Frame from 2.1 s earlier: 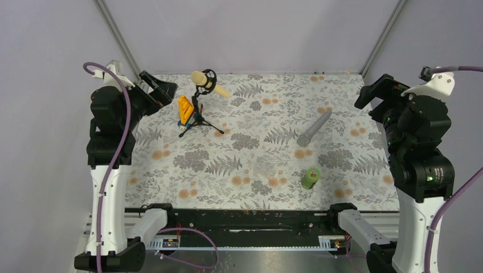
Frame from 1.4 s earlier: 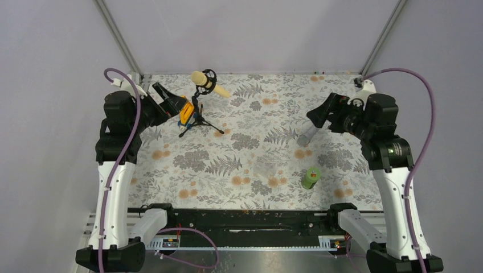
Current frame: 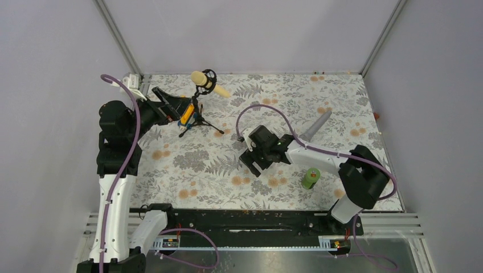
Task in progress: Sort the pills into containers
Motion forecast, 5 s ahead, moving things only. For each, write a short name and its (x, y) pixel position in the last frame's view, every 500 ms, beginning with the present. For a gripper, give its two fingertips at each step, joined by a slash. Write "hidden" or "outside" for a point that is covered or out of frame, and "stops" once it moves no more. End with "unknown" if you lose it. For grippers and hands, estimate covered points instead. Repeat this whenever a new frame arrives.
clear plastic pill box: (263, 166) (263, 166) (263, 166) (263, 156) (257, 147) (251, 146) (250, 147) (249, 148) (248, 147) (245, 143) (243, 141)
robot's left gripper: (174, 103)/(190, 98) (175, 104)/(192, 100) (176, 105)/(194, 101) (208, 125)/(221, 121) (235, 141)/(246, 137) (245, 142)/(253, 139) (247, 142)/(251, 139) (248, 143)/(251, 141) (248, 139)/(250, 137) (245, 136)/(248, 134) (243, 135)/(246, 133)
robot's right gripper: (253, 172)/(265, 158) (252, 174)/(262, 161) (255, 169)/(261, 161) (256, 150)/(265, 146) (251, 134)/(261, 137) (245, 131)/(254, 136) (245, 131)/(254, 136) (245, 132)/(253, 137) (246, 126)/(254, 133) (251, 122)/(258, 128) (260, 126)/(262, 128)

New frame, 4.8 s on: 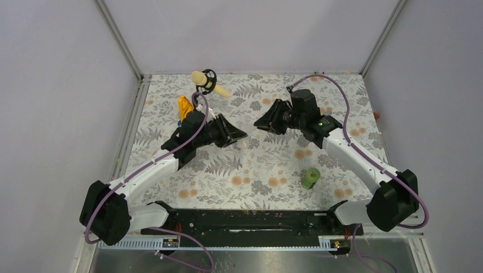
clear plastic pill box: (243, 142) (243, 138) (243, 137) (243, 136) (245, 149) (247, 158) stops
green pill bottle: (310, 178) (310, 178) (310, 178) (310, 178) (310, 178) (310, 178) (310, 178) (310, 178) (310, 178) (308, 177) (271, 148)
robot's left gripper: (244, 136)/(246, 134) (244, 131)/(246, 129) (243, 130)/(246, 128) (240, 131)/(246, 125) (226, 132)/(239, 125) (221, 133)/(236, 128) (216, 130)/(232, 127) (213, 123)/(230, 122) (213, 128)/(230, 127) (213, 126)/(229, 126) (233, 133)/(242, 145)
robot's right gripper: (255, 123)/(259, 126) (256, 125)/(266, 130) (253, 119)/(256, 121) (254, 122)/(254, 122) (254, 139)/(254, 139) (251, 149)/(251, 149) (251, 143)/(264, 143) (295, 142)/(318, 146) (304, 174)/(325, 180) (304, 172)/(317, 176) (273, 144)/(283, 147)

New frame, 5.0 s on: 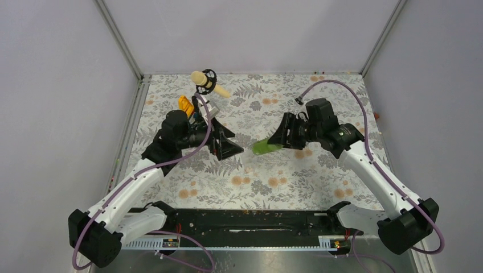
green pill bottle: (267, 146) (248, 143) (248, 146) (250, 147) (247, 141) (242, 124) (237, 120) (237, 120) (239, 122) (241, 120) (238, 117)
green bottle cap: hidden hidden hidden hidden hidden (248, 114) (243, 109) (242, 110) (244, 111) (246, 108) (243, 105)
robot's left gripper: (235, 135)/(243, 148) (245, 145)/(249, 160) (245, 145)/(249, 161) (245, 145)/(249, 159) (246, 146)/(249, 154) (243, 126)/(249, 133) (237, 122)/(244, 128) (235, 125)/(243, 130) (237, 125)/(244, 130) (247, 127)/(249, 131) (240, 120)/(245, 125)
robot's right gripper: (269, 142)/(279, 145) (255, 139)/(259, 139) (252, 144)/(256, 142) (250, 145)/(255, 143) (247, 140)/(255, 138) (241, 117)/(254, 122) (238, 105)/(249, 112) (232, 107)/(243, 113) (234, 109)/(242, 113) (242, 110)/(244, 109) (230, 103)/(246, 104)

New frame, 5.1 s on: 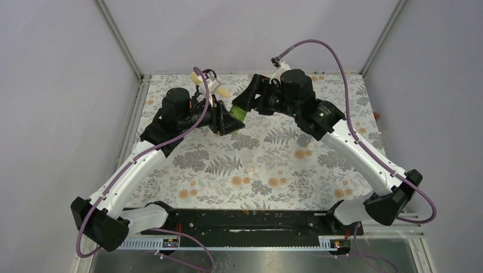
green bottle cap: (241, 104) (242, 105) (245, 109) (244, 106) (242, 103) (242, 106) (242, 107) (240, 103) (243, 105) (249, 111) (248, 109)
robot's left gripper: (239, 119)/(245, 124) (240, 120)/(245, 125) (246, 127)/(247, 133) (241, 116)/(246, 123) (240, 115)/(245, 122) (243, 122)/(247, 129) (243, 121)/(246, 128) (241, 117)/(245, 123) (241, 118)/(245, 125) (242, 127)/(244, 135) (241, 121)/(245, 128)
robot's right gripper: (233, 101)/(248, 104) (237, 102)/(245, 104) (242, 112)/(245, 107) (238, 105)/(252, 107) (234, 97)/(246, 100) (237, 107)/(244, 104) (234, 110)/(245, 105) (233, 103)/(245, 103) (235, 103)/(244, 102) (245, 113)/(250, 108) (238, 104)/(251, 106)

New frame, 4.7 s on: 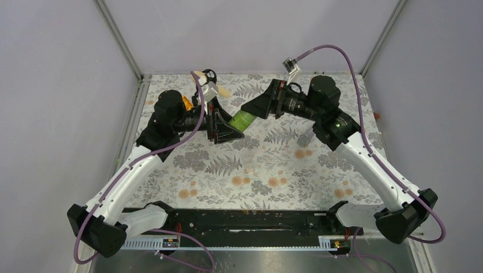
robot's left gripper: (242, 126)/(244, 133) (241, 119)/(245, 125) (240, 118)/(245, 125) (243, 124)/(245, 131) (243, 122)/(245, 130) (240, 114)/(244, 121) (242, 117)/(245, 124) (243, 121)/(246, 127) stops

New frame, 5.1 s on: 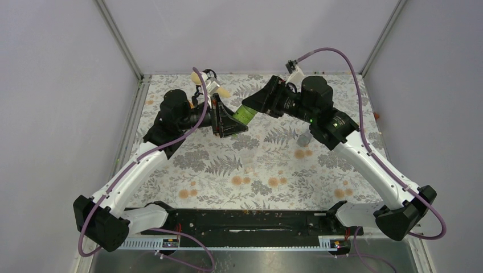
green bottle cap: (251, 105) (252, 106) (252, 105) (251, 103) (252, 105) (250, 104) (249, 101) (254, 106) (254, 102) (254, 103) (259, 97)
robot's right gripper: (243, 101)/(252, 104) (244, 104)/(250, 104) (242, 101)/(252, 101) (243, 100)/(253, 105) (247, 104)/(253, 105) (246, 106)/(252, 102) (239, 98)/(247, 100) (247, 106)/(251, 104) (246, 97)/(256, 101) (245, 100)/(252, 104) (256, 101)/(256, 97)

